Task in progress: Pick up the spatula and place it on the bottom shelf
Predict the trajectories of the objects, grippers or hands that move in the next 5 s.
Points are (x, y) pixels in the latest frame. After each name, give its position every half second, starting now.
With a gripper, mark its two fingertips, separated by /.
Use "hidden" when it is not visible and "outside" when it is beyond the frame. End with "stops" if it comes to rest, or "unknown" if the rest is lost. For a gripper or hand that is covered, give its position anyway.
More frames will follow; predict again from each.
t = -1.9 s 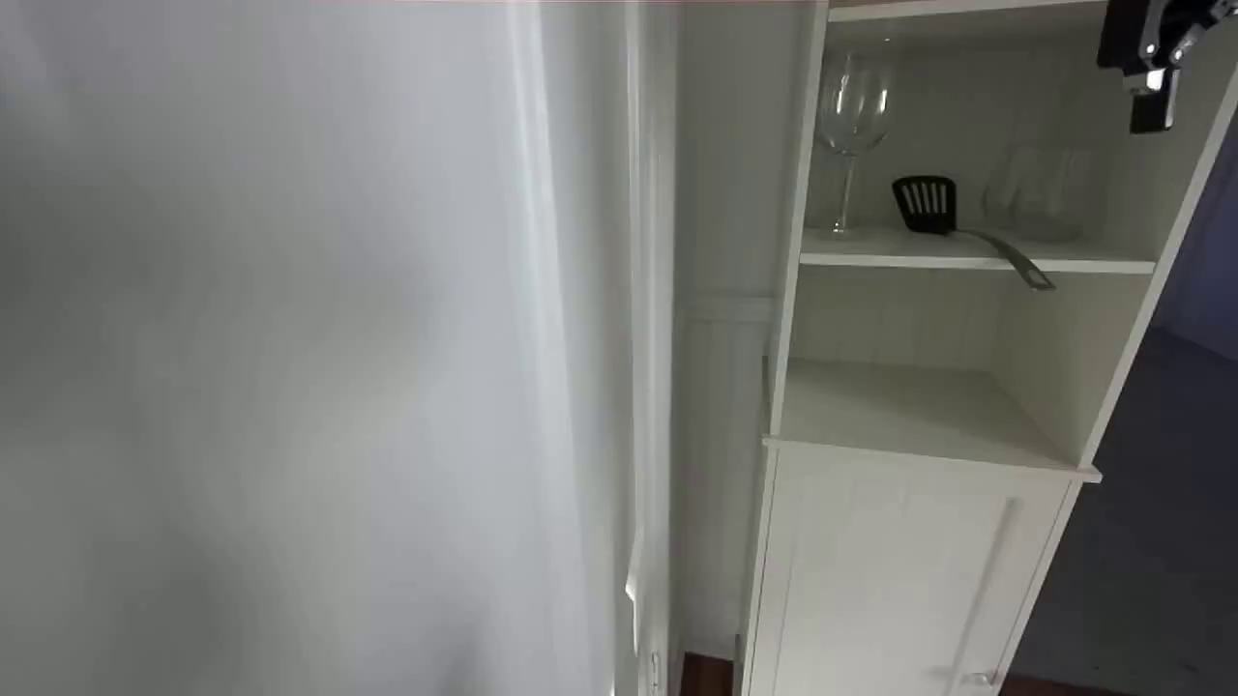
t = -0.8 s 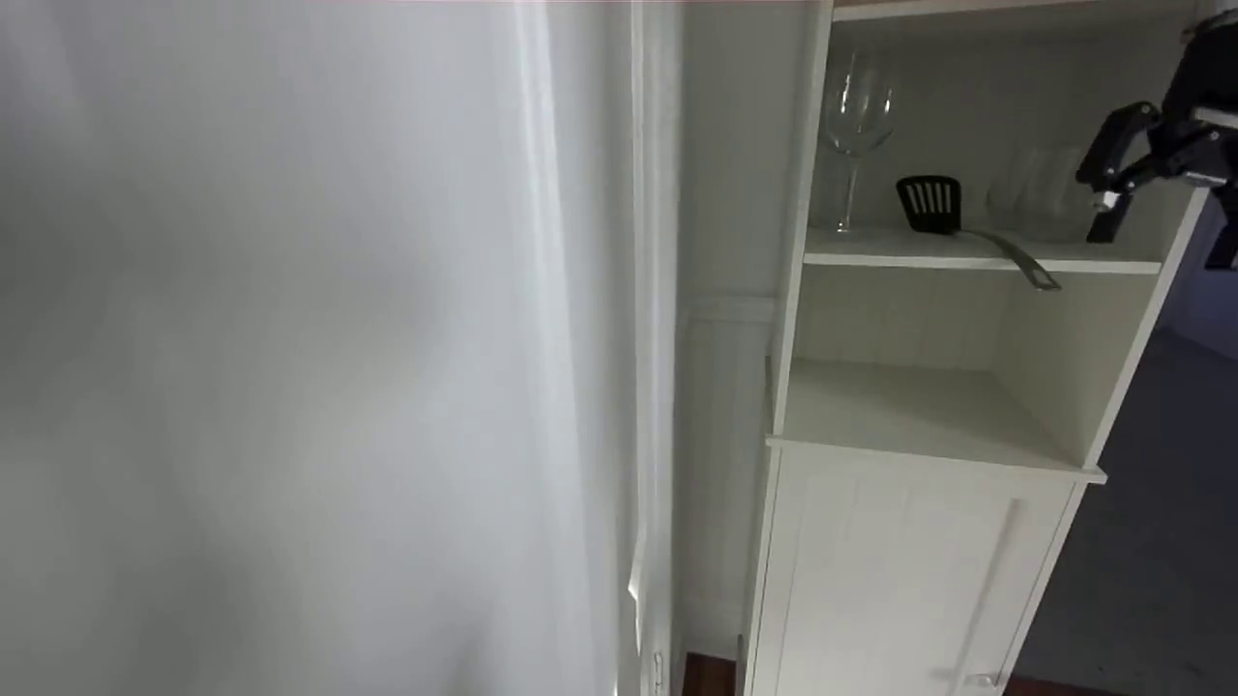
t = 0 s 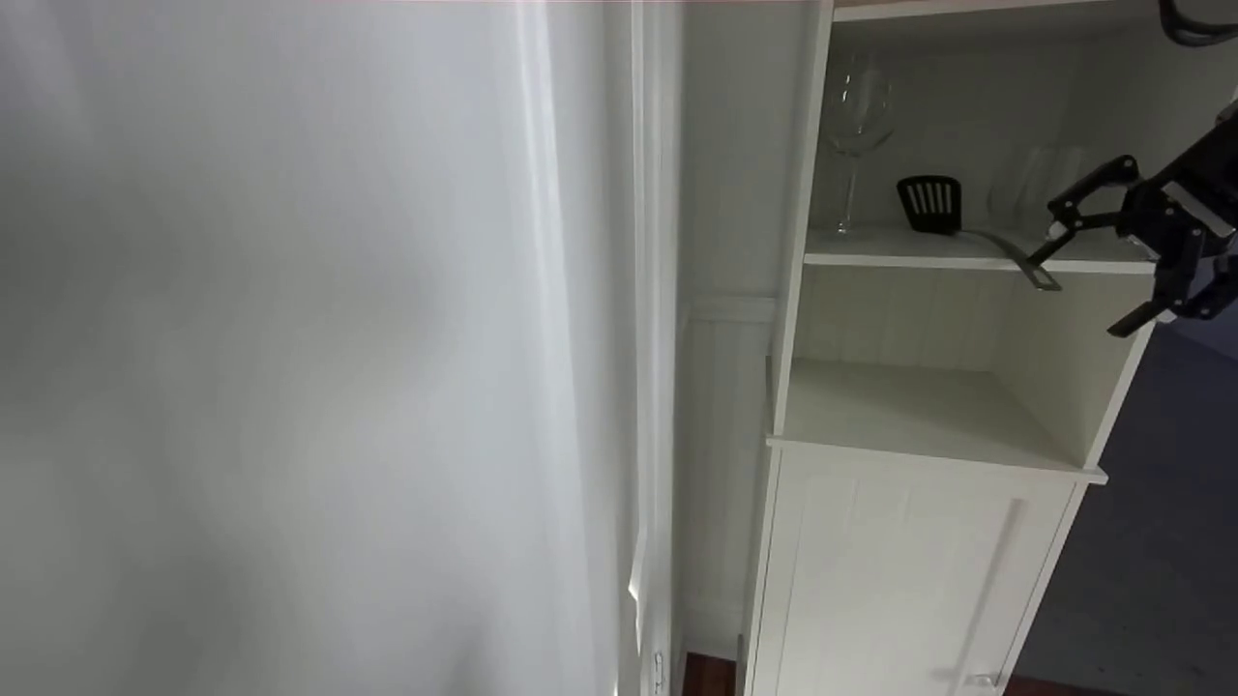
black slotted spatula with metal handle: (963, 230) (963, 230) (963, 230) (963, 230) (963, 230) (963, 230) (969, 229) (985, 223) (995, 216) (999, 215) (1006, 217)
gripper: (1111, 330)/(1031, 267) (1104, 331)/(1027, 267) (1072, 321)/(1016, 249) (1041, 319)/(1004, 253) (1028, 310)/(1003, 254) (1034, 309)/(1008, 247) (1032, 306)/(1009, 252) (1026, 270)/(1019, 252) (1020, 246)/(1016, 233) (1028, 238)/(1025, 224) (1046, 239)/(1044, 225)

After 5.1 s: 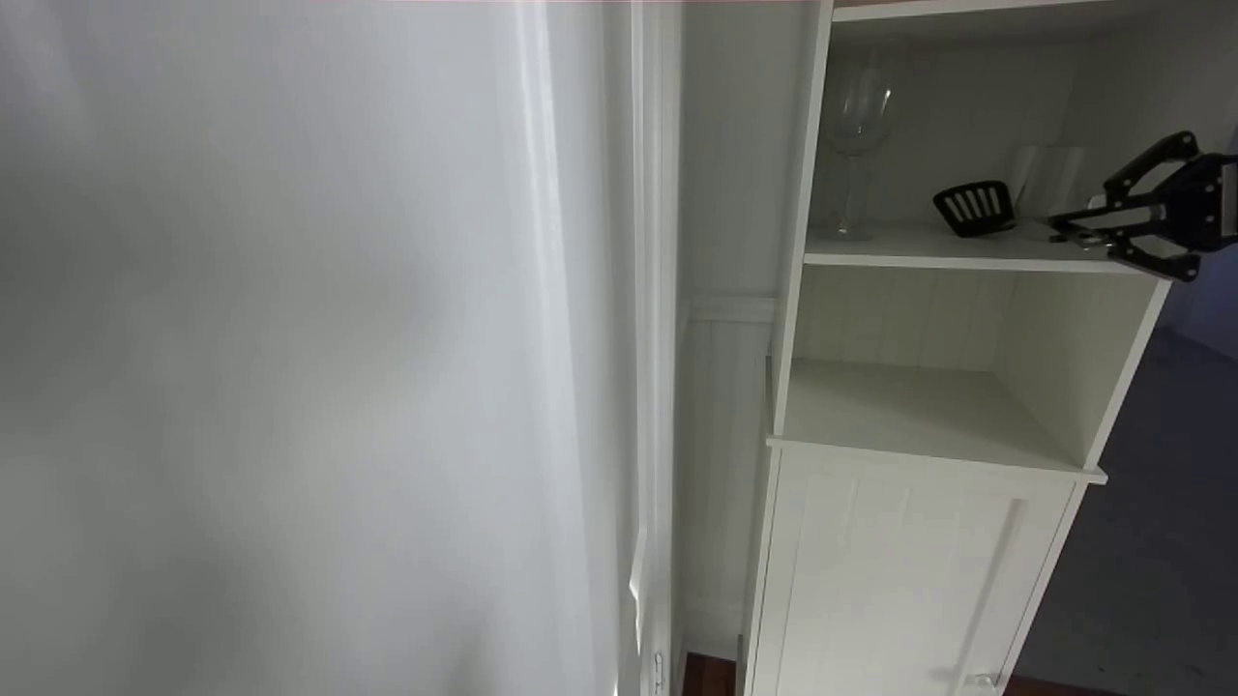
black slotted spatula with metal handle: (1008, 218) (1019, 224) (1018, 226) (1016, 228) (1005, 232) (1000, 234) (1000, 236) (1003, 236) (1016, 238) (1040, 241) (1057, 242)
gripper: (1053, 240)/(1052, 225) (1074, 232)/(1075, 216) (1077, 231)/(1079, 215) (1068, 238)/(1069, 222) (1021, 250)/(1020, 236) (1011, 254)/(1010, 239) (1012, 259)/(1010, 234) (1012, 250)/(1012, 240) (1043, 263)/(1042, 253) (1076, 273)/(1078, 262) (1107, 258)/(1111, 246)

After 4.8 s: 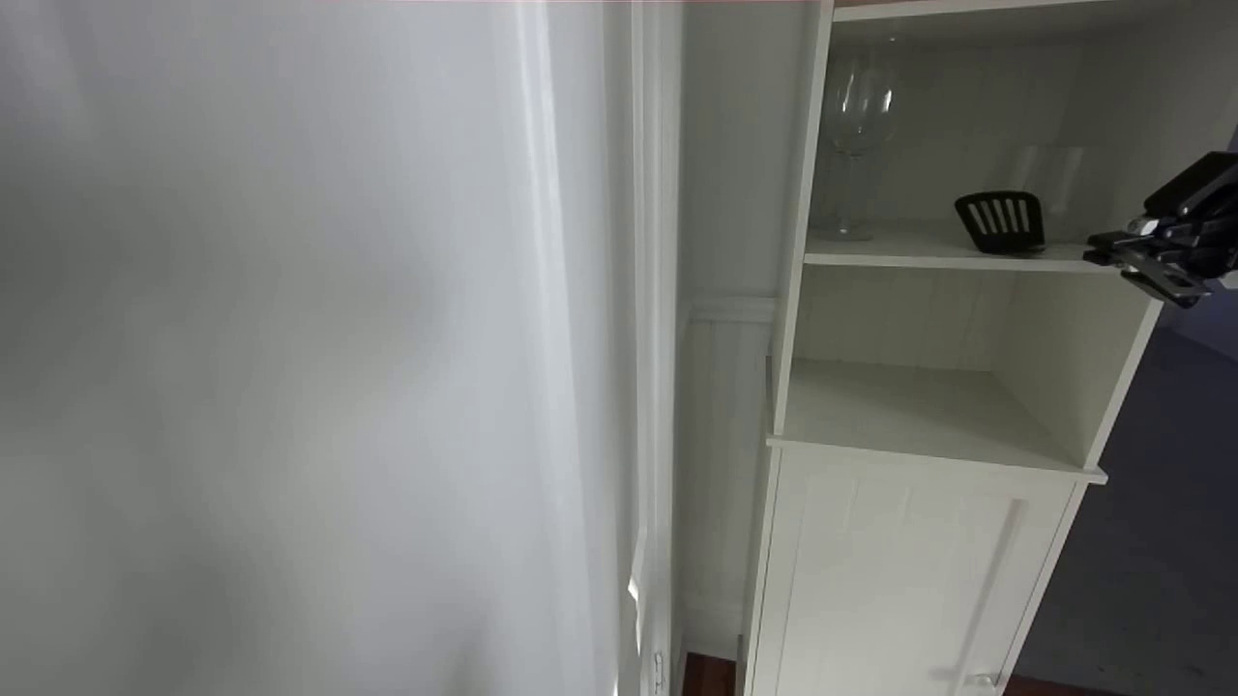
black slotted spatula with metal handle: (1054, 244) (1062, 238) (1068, 237) (1071, 257) (1077, 283) (1076, 308) (1076, 338) (1063, 375) (1040, 390) (1015, 400) (995, 405)
gripper: (1094, 260)/(1097, 249) (1118, 258)/(1123, 246) (1154, 258)/(1161, 245) (1193, 285)/(1200, 272) (1205, 303)/(1210, 290) outside outside outside (1153, 412)/(1151, 400) (1080, 402)/(1078, 391) (1029, 405)/(1027, 394)

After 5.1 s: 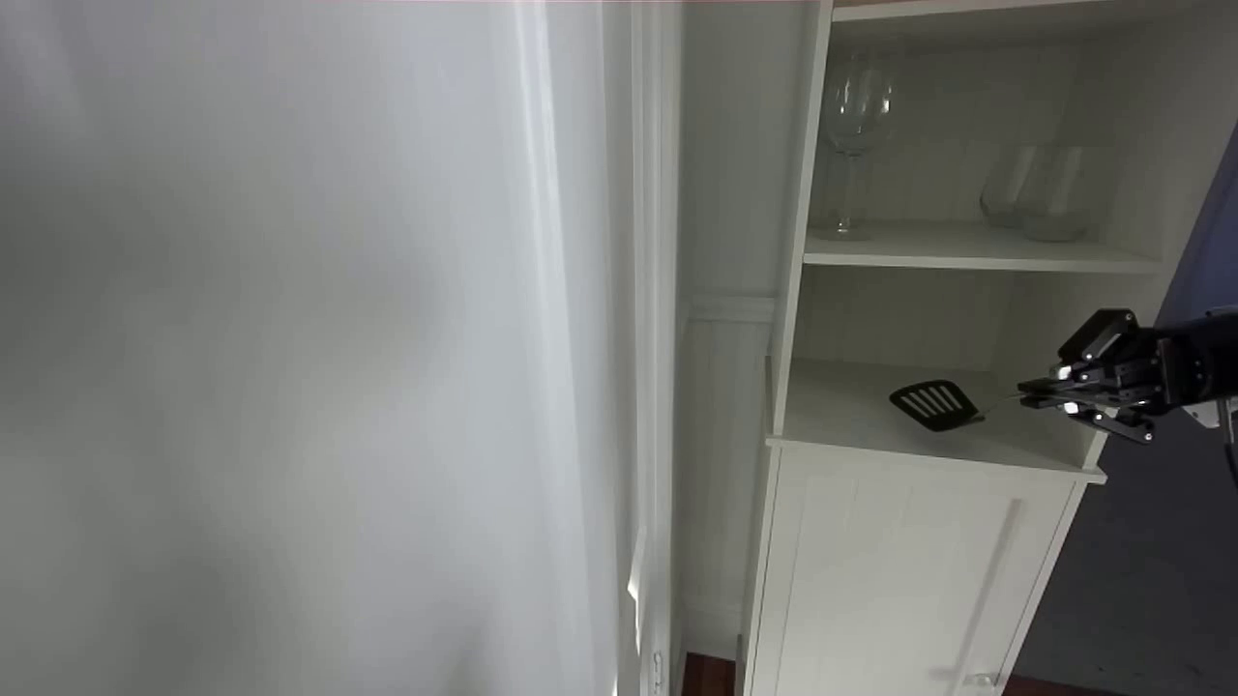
black slotted spatula with metal handle: (992, 406) (989, 410) (975, 412) (959, 417) (942, 413) (934, 410) (929, 415) (931, 426) (936, 437) stops
gripper: (1028, 405)/(1026, 394) (1027, 411)/(1025, 401) (1005, 420)/(1005, 411) (970, 429)/(970, 420) (951, 427)/(951, 419) (940, 425)/(940, 420) (938, 442)/(937, 413) (955, 475)/(946, 412) (960, 484)/(947, 415) (963, 488)/(947, 419) (976, 499)/(953, 431)

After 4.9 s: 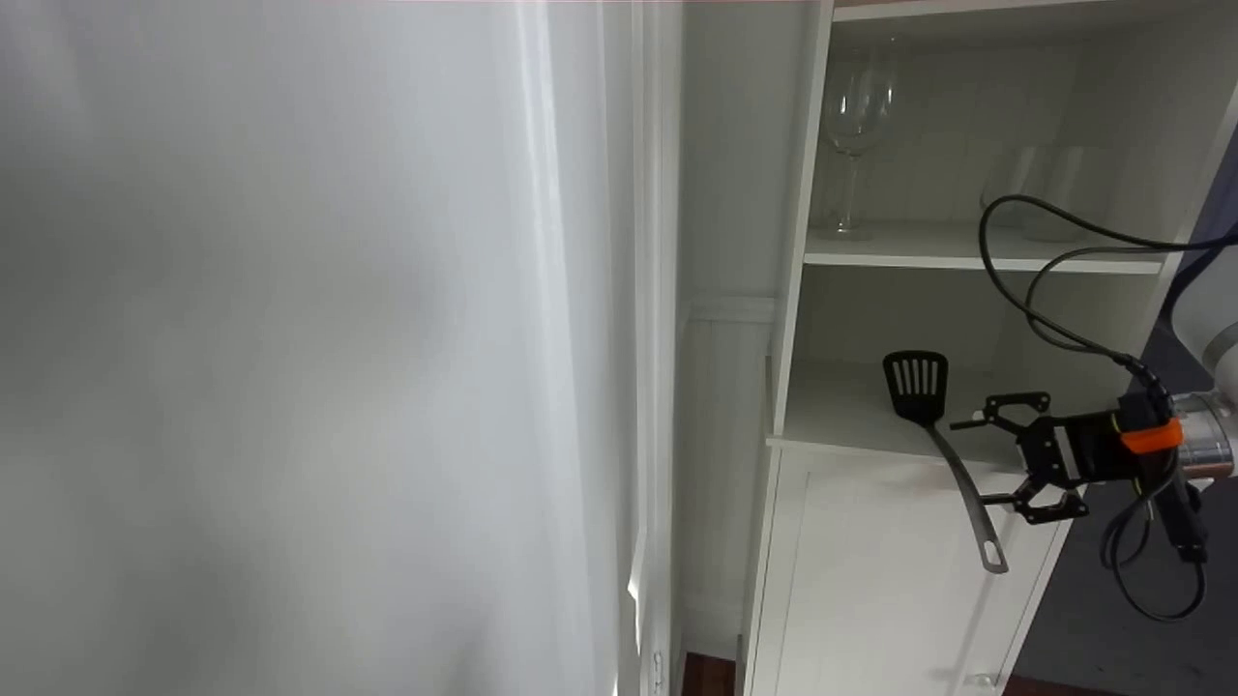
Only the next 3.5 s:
gripper: (973, 498)/(951, 431) (1021, 489)/(989, 422) (1073, 483)/(1029, 417) (1148, 490)/(1092, 423) outside/(1184, 398) outside outside unknown

